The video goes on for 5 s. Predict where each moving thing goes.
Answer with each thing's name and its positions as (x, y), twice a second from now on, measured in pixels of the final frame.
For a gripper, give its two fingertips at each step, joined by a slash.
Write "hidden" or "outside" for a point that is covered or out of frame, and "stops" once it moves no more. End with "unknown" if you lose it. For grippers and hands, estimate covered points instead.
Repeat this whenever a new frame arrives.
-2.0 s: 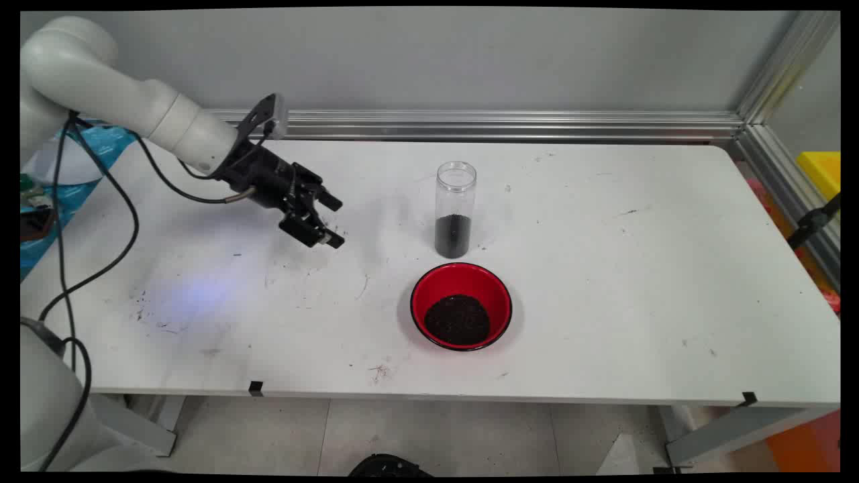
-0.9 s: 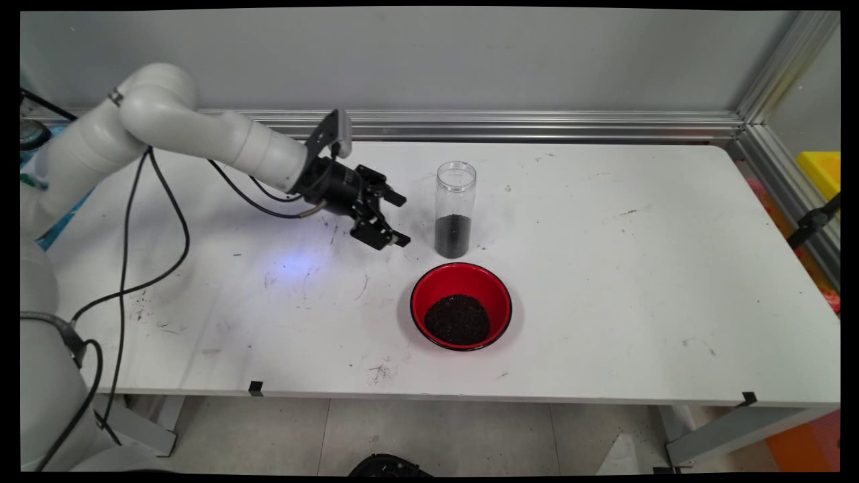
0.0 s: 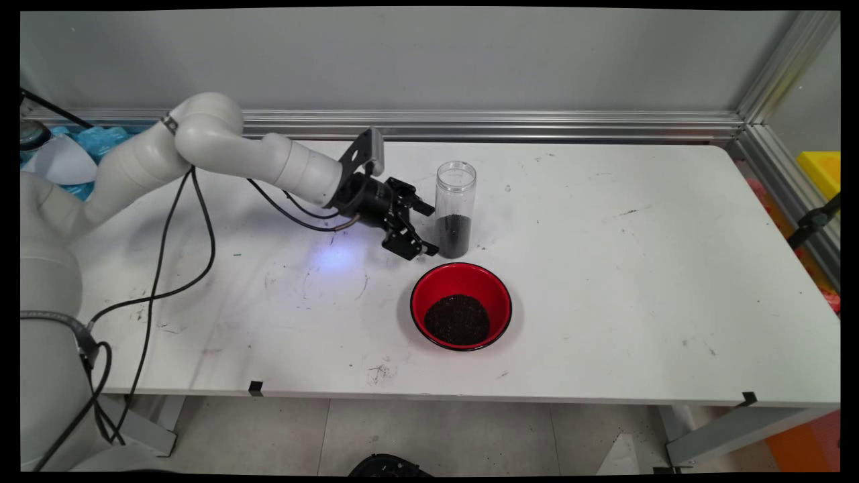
clear plastic jar: (454, 211) (454, 211) (454, 211) (456, 210) (456, 205) (451, 170) (445, 148) (444, 141) (449, 149) (460, 168) (473, 189)
robot gripper: (436, 251)/(434, 211) (448, 253)/(445, 216) (455, 253)/(452, 216) (459, 249)/(456, 220) (460, 244)/(458, 215) (454, 214)/(451, 183) (449, 193)/(446, 159) (447, 183)/(447, 141) (453, 179)/(457, 135) (463, 180)/(472, 142) (479, 182)/(494, 151)

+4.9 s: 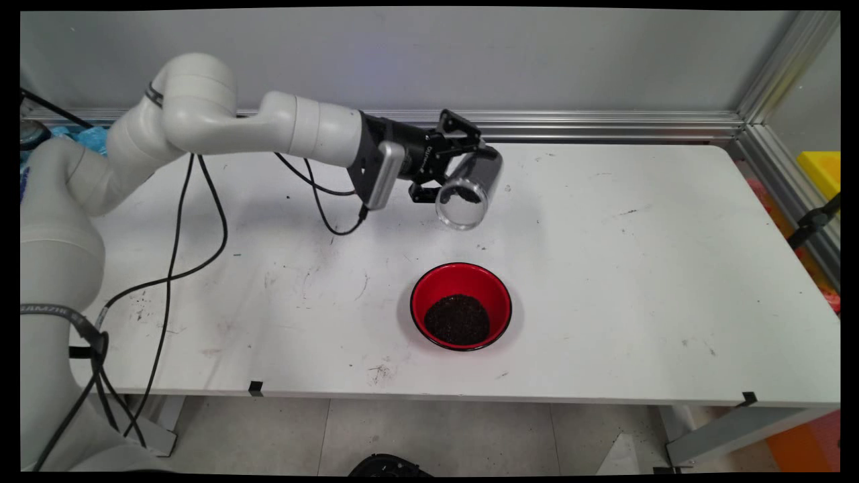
clear plastic jar: (470, 186) (482, 195) (485, 201) (487, 203) (491, 205) (500, 207) (506, 211) (509, 216) (510, 222) stops
robot gripper: (475, 184)/(489, 150) (489, 178)/(508, 155) (497, 176)/(515, 160) (503, 176)/(521, 161) (510, 176)/(527, 163) (520, 175)/(535, 164) (527, 178)/(541, 170) (533, 183)/(545, 178) (537, 188)/(549, 184) stops

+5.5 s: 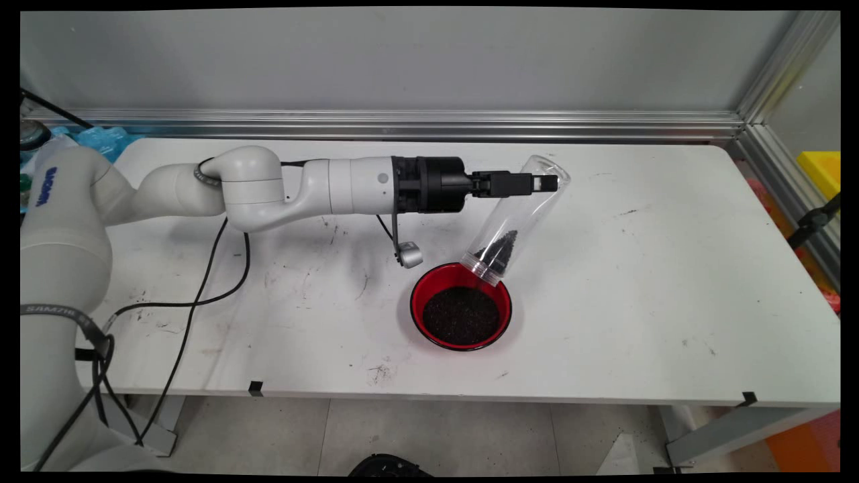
clear plastic jar: (517, 219) (517, 221) (518, 223) (519, 226) (514, 227) (506, 225) (497, 217) (488, 202) (479, 185) (469, 157) (455, 149)
robot gripper: (545, 186)/(557, 182) (545, 188)/(558, 186) (546, 189)/(559, 190) (546, 189)/(559, 193) (542, 190)/(555, 192) (530, 193)/(546, 187) (512, 194)/(531, 176) (498, 191)/(516, 165) (484, 186)/(501, 153) (473, 182)/(482, 138) (459, 189)/(461, 147)

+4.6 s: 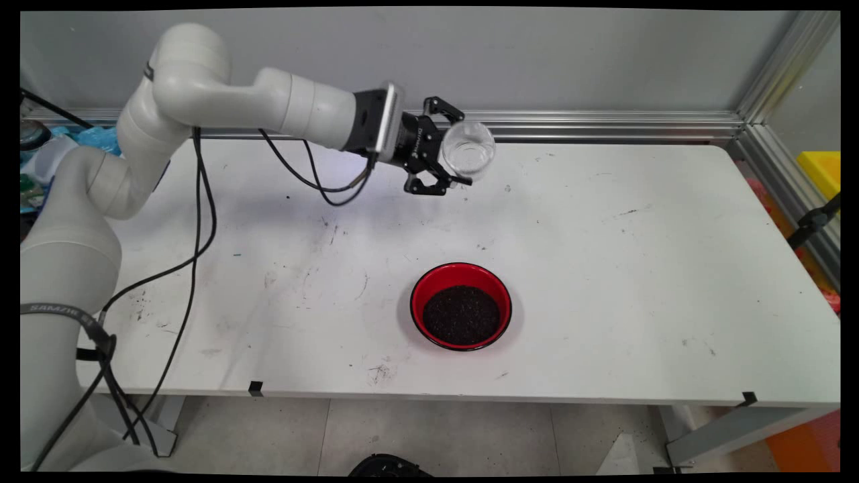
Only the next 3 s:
clear plastic jar: (467, 152) (452, 148) (442, 160) (443, 174) (449, 185) (454, 193) (460, 201)
robot gripper: (471, 182)/(478, 136) (456, 191)/(456, 149) (449, 206)/(447, 172) (450, 220)/(445, 191) (456, 230)/(450, 202) (461, 237)/(456, 210) (467, 244)/(462, 217)

